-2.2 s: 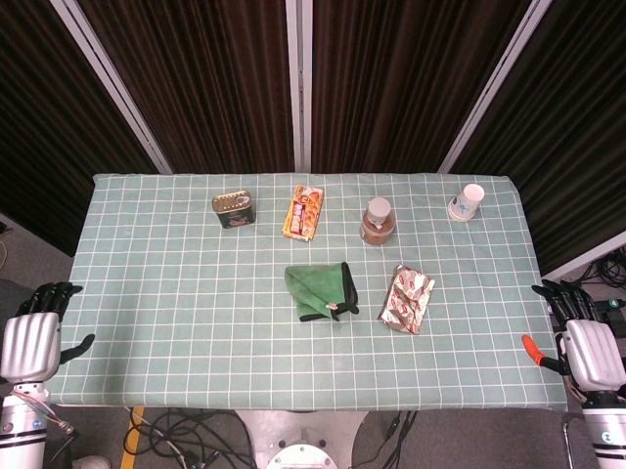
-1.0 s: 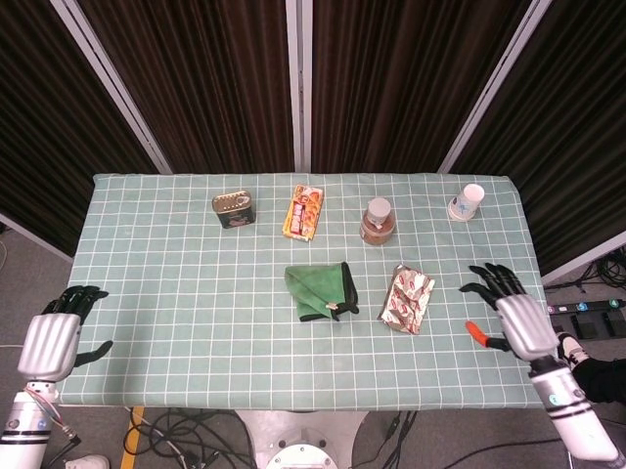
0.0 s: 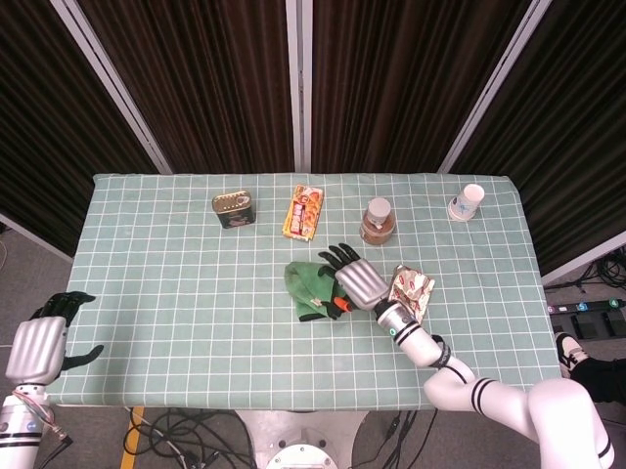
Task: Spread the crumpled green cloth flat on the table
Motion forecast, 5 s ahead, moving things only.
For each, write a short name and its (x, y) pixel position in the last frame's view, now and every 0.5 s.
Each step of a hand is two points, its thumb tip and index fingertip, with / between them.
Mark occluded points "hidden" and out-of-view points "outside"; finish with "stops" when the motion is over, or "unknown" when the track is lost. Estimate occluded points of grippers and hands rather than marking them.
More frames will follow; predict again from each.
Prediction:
green cloth: (319, 290) (319, 290) (317, 290) (315, 291) (315, 291) (311, 263) (293, 265) (282, 274) (272, 266) (261, 262) (261, 263)
left robot hand: (102, 347)/(95, 298) (103, 350)/(96, 302) (103, 352)/(96, 304) (104, 350)/(98, 301) (134, 323)/(130, 276) (178, 294)/(175, 253) (202, 290)/(197, 258) (222, 293)/(213, 270) (242, 295)/(228, 274) (248, 297)/(230, 273) (237, 293)/(227, 275)
right robot hand: (335, 300)/(320, 274) (336, 303)/(318, 278) (332, 302)/(316, 284) (329, 296)/(314, 283) (319, 270)/(309, 260) (307, 238)/(299, 225) (286, 245)/(278, 233) (266, 249)/(257, 239) (254, 243)/(246, 229) (253, 244)/(243, 226) (257, 239)/(248, 225)

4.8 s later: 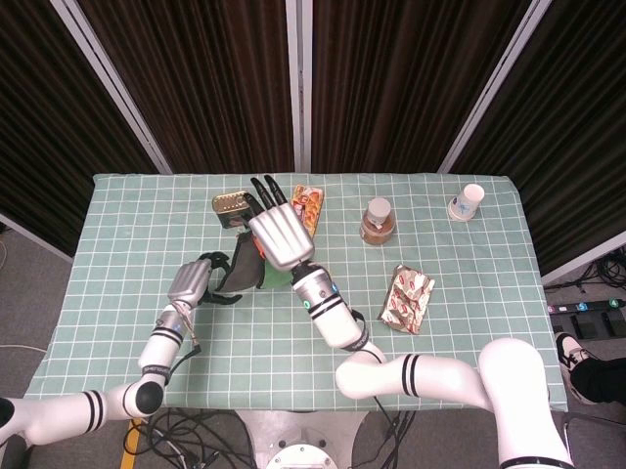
green cloth: (260, 263) (262, 264) (266, 269) (279, 272) (260, 235) (257, 251) (249, 284) (252, 302) (263, 314) (266, 323) (270, 328)
left robot hand: (241, 296)/(229, 274) (232, 289)/(225, 277) (215, 286)/(211, 277) (202, 277)/(196, 268) (187, 222)/(177, 214) (194, 254)/(187, 246) (198, 297)/(194, 289) (197, 329)/(196, 319) (201, 349)/(203, 338) (203, 364)/(210, 341) (203, 364)/(217, 335)
right robot hand: (255, 240)/(246, 225) (260, 237)/(252, 226) (279, 248)/(271, 236) (310, 261)/(302, 246) (298, 229)/(291, 215) (301, 256)/(291, 244) (298, 302)/(285, 292) (298, 331)/(287, 323) (306, 350)/(295, 343) (310, 358)/(299, 353) (315, 377)/(287, 335)

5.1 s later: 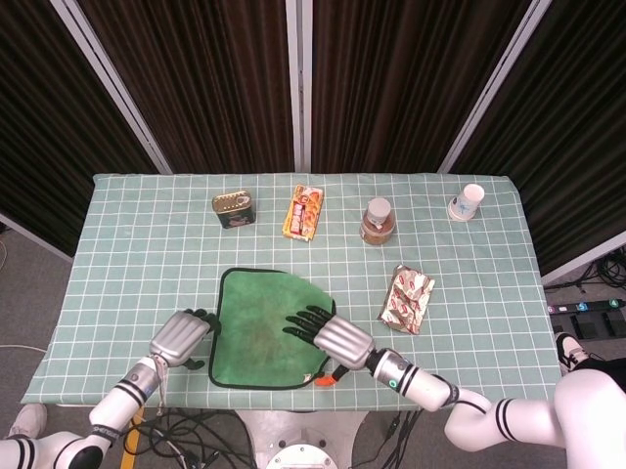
left robot hand: (203, 363)/(218, 333) (197, 331)/(206, 300) (196, 334)/(204, 302) (191, 331)/(198, 299) stops
right robot hand: (316, 381)/(284, 330) (335, 311)/(315, 254) (352, 301)/(332, 250) (331, 288)/(310, 239) (298, 301)/(272, 251) (289, 304)/(266, 260) (294, 292)/(281, 263) (291, 279)/(292, 268) (293, 288)/(296, 277) (304, 290)/(311, 276) (315, 286)/(315, 260)

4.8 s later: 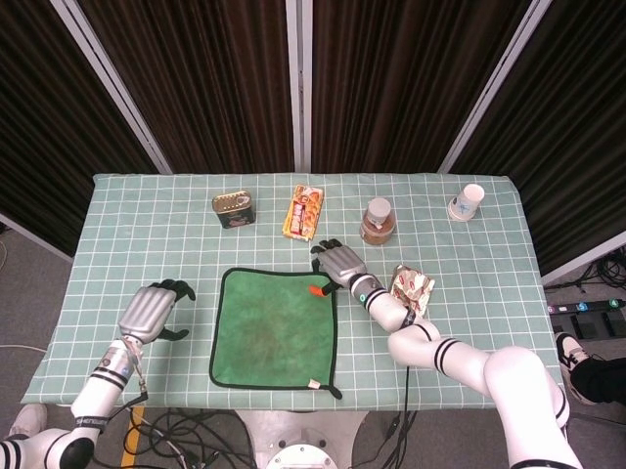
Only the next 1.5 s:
left robot hand: (188, 331)/(194, 300) (186, 332)/(192, 301) (160, 312)/(160, 278) (120, 311)/(113, 276)
right robot hand: (310, 288)/(316, 271) (322, 283)/(314, 244) (370, 273)/(364, 218) (485, 320)/(499, 264)

